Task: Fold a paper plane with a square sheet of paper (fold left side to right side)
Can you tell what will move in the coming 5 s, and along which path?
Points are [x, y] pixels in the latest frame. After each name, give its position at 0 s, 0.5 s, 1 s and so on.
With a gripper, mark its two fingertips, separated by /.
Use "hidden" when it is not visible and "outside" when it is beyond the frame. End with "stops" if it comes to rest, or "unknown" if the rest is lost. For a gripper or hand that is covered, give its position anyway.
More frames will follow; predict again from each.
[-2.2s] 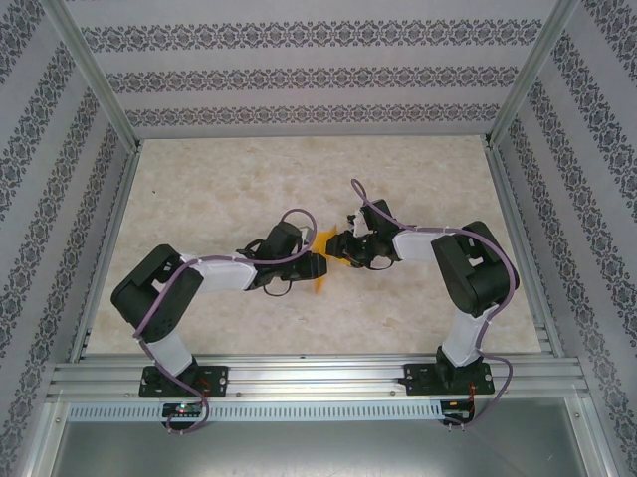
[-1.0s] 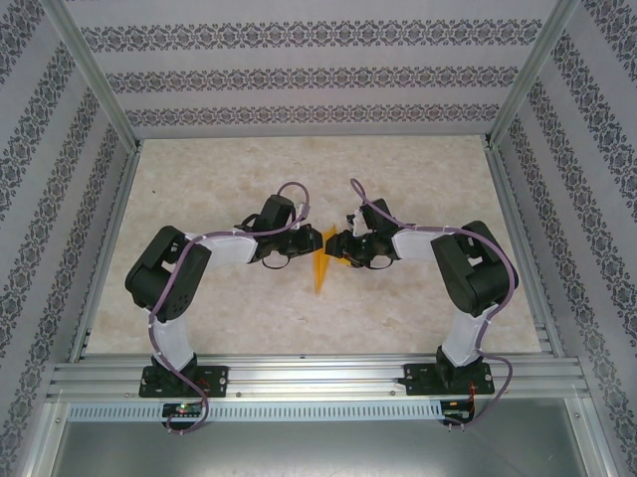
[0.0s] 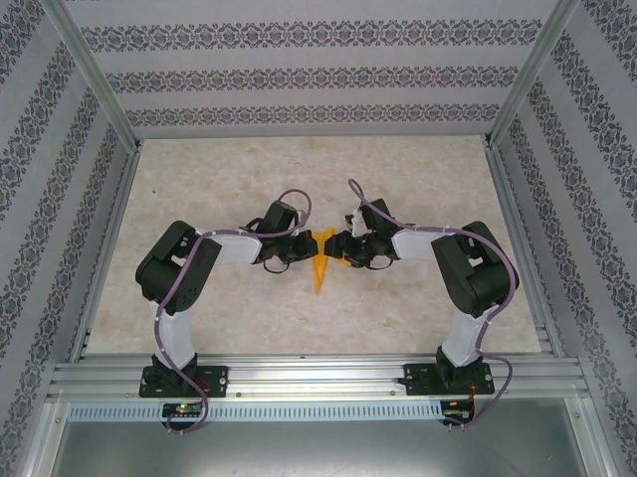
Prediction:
robot's right gripper: [323, 254]/[335, 260] [323, 254]/[335, 260] [328, 250]/[338, 255] [321, 248]/[330, 253] [319, 252]/[329, 258] [320, 253]/[329, 258] [320, 253]/[329, 258] [321, 251]/[327, 255] [319, 246]/[324, 249] [320, 247]/[325, 251] [322, 251]/[328, 254]

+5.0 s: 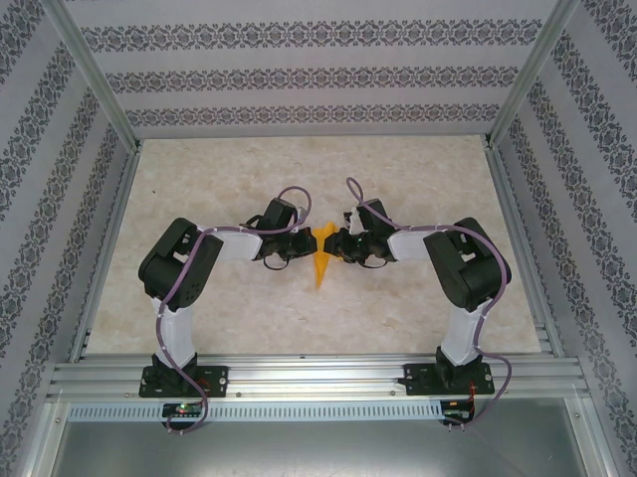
robot's left gripper: [315, 248]/[315, 248] [315, 247]/[316, 247] [296, 242]/[305, 239] [319, 269]/[326, 268] [325, 272]/[332, 271] [327, 270]/[333, 269] [325, 272]/[331, 271] [322, 275]/[328, 274] stops

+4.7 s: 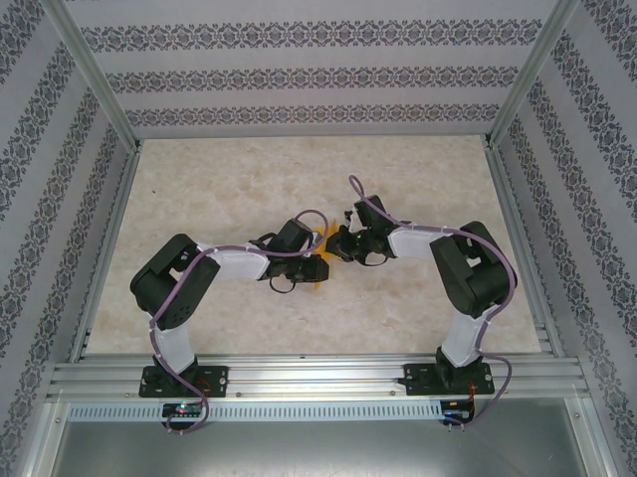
robot's left gripper: [322, 277]/[326, 276] [322, 277]/[326, 276] [322, 277]/[326, 277] [322, 277]/[327, 277] [323, 276]/[328, 276] [323, 276]/[328, 276] [323, 277]/[328, 276] [323, 277]/[328, 276] [322, 280]/[327, 279] [320, 285]/[325, 285] [316, 296]/[321, 297]
robot's right gripper: [324, 251]/[327, 253] [320, 253]/[322, 254] [322, 252]/[324, 253] [327, 242]/[330, 243] [331, 234]/[334, 235] [338, 223]/[341, 224] [354, 210]/[358, 211] [323, 242]/[326, 244] stops

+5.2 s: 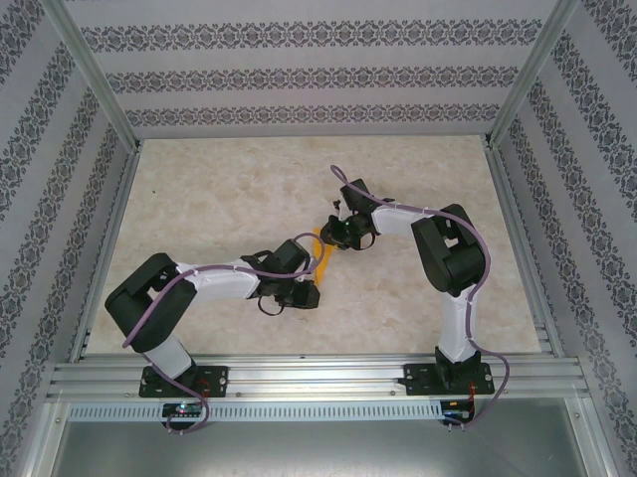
orange folded paper: [324, 250] [324, 250] [324, 250] [325, 250] [327, 246] [327, 245] [342, 241] stops
robot's left gripper: [311, 303]/[316, 303] [323, 278]/[328, 278] [320, 285]/[325, 285] [312, 291]/[317, 291] [275, 245]/[290, 243] [261, 242]/[279, 240] [259, 243]/[278, 241] [255, 244]/[277, 240] [243, 242]/[275, 236] stops
robot's right gripper: [322, 243]/[326, 244] [322, 242]/[326, 244] [322, 242]/[326, 243] [322, 238]/[327, 240] [328, 219]/[345, 223] [332, 244]/[339, 245] [357, 243]/[357, 243] [360, 233]/[375, 233] [329, 262]/[351, 252] [326, 266]/[347, 253] [333, 263]/[348, 253]

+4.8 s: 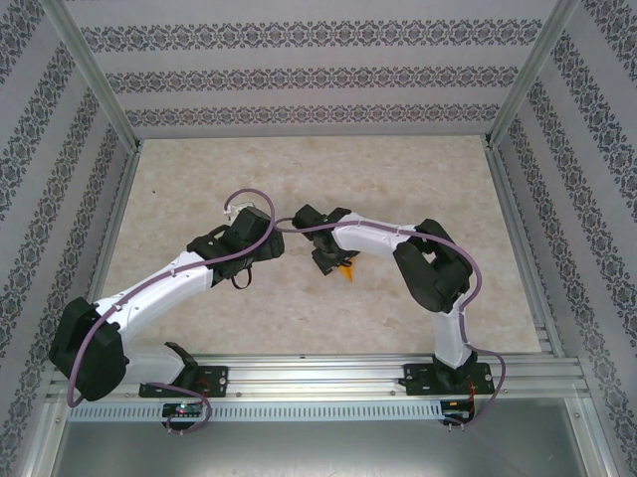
orange folded paper: [341, 243] [341, 244] [340, 244] [345, 237] [351, 224] [351, 217] [352, 211] stops
robot's left gripper: [240, 246]/[273, 239] [240, 246]/[273, 239] [240, 246]/[273, 239] [238, 247]/[271, 241] [231, 245]/[268, 238] [233, 246]/[269, 239] [234, 246]/[270, 240] [234, 244]/[271, 238] [226, 225]/[263, 216] [162, 215]/[200, 197] [152, 237]/[189, 224]
robot's right gripper: [330, 265]/[347, 254] [338, 259]/[349, 252] [341, 257]/[347, 254] [344, 256]/[345, 256] [354, 218]/[354, 218] [354, 220]/[354, 220] [352, 222]/[356, 222] [352, 222]/[361, 221] [362, 198]/[378, 196] [410, 201]/[448, 205] [439, 219]/[474, 231]

